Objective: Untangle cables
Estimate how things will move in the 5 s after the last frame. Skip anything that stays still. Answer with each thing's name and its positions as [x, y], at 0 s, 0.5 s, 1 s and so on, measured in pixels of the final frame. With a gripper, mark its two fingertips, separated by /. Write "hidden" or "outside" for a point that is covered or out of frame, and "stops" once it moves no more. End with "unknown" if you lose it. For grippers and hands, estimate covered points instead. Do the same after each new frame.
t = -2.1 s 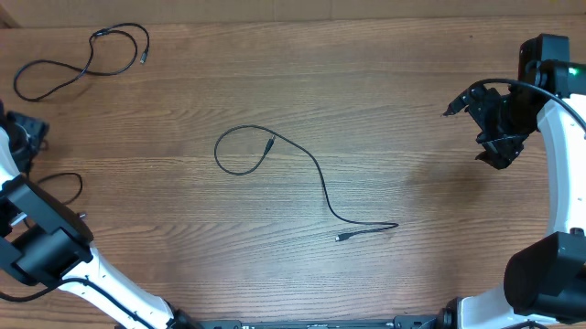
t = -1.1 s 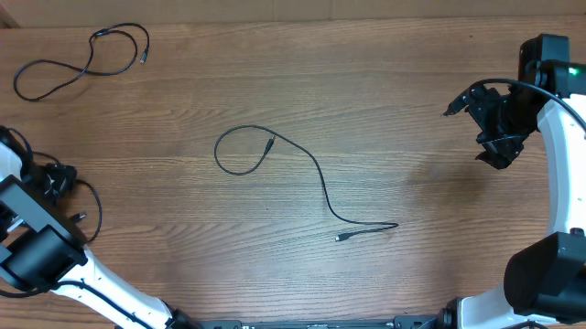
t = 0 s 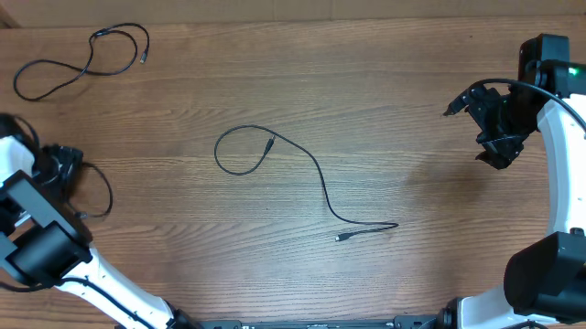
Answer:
black cable with thick plug: [62, 184] [67, 170] [67, 171] [67, 172] [67, 172] [67, 172] [68, 170] [68, 166] stops
robot's left gripper: [67, 196]/[81, 165] [78, 159]/[91, 132] [39, 138]/[64, 100] [45, 200]/[69, 164] [35, 225]/[53, 186] [52, 222]/[69, 188] [62, 213]/[72, 186] [53, 186]/[59, 160] [49, 187]/[62, 147] [73, 115]/[96, 79] [244, 105]/[285, 94]

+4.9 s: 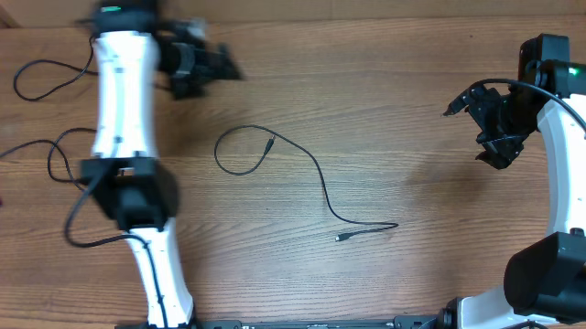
thin black cable: [299, 179] [299, 179] [299, 179] [299, 179] [287, 177] [271, 174] [255, 171] [213, 217] [193, 214] [155, 207] [120, 218]
robot's left gripper: [218, 96]/[255, 81] [289, 146]/[331, 136] [301, 168]/[334, 154] [308, 169]/[324, 160] [310, 171]/[310, 171] [311, 120]/[311, 120] [276, 116]/[276, 115] [205, 166]/[205, 166] [182, 167]/[183, 167] [114, 166]/[114, 166] [51, 186]/[51, 186]

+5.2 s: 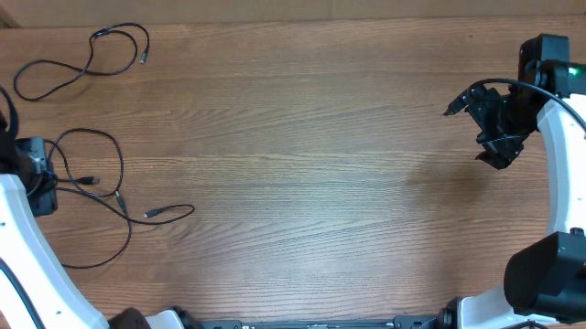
thin black cable: [107, 225] [103, 231] [98, 238] [95, 242] [95, 242] [95, 242] [94, 243] [87, 243] [76, 242] [66, 241] [63, 241]
robot's left gripper: [39, 195]/[39, 194] outside outside outside [5, 254]/[18, 211] [57, 249]/[75, 210] [83, 242]/[93, 225] [65, 252]/[65, 252] outside outside outside/[12, 204]

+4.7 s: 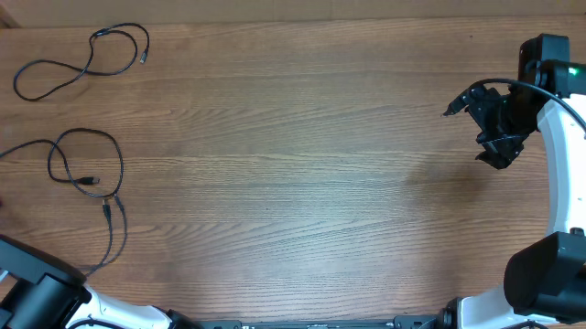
thin black cable: [62, 240] [64, 241] [67, 241] [67, 241] [68, 241] [71, 241] [71, 241] [73, 241] stops
robot's left gripper: outside [29, 218]/[38, 199] [85, 217]/[85, 217] [103, 227]/[103, 227] [110, 237]/[110, 237] [121, 248]/[121, 248] [113, 224]/[113, 224] [123, 221]/[123, 221] [135, 223]/[136, 223] [109, 200]/[109, 200] [170, 164]/[170, 164]

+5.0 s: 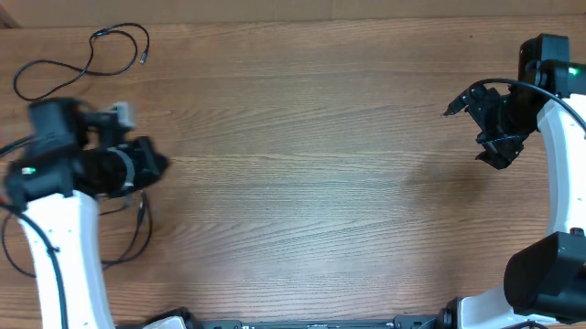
robot's left gripper: [170, 164]/[170, 164] [194, 195]/[194, 195] [170, 241]/[220, 241] [171, 246]/[221, 246] [176, 234]/[227, 246] [183, 236]/[233, 257] [188, 202]/[236, 224] [183, 188]/[230, 201] [155, 193]/[204, 192] [148, 196]/[197, 191] [151, 196]/[199, 190]

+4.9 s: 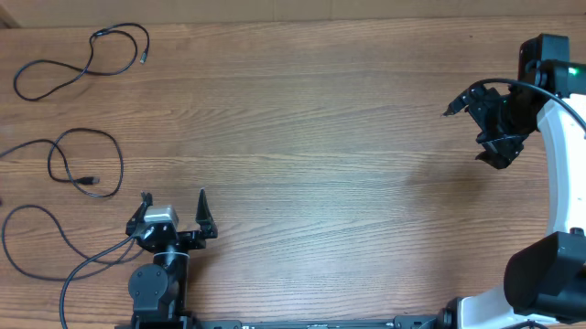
robot's right gripper: [448, 116]/[478, 154] [447, 116]/[478, 154] [447, 116]/[478, 154] [447, 116]/[478, 154] [464, 118]/[498, 156] [490, 110]/[530, 151] [478, 166]/[515, 198] [463, 180]/[496, 202] [463, 175]/[496, 190] [466, 171]/[507, 182] [457, 172]/[500, 180]

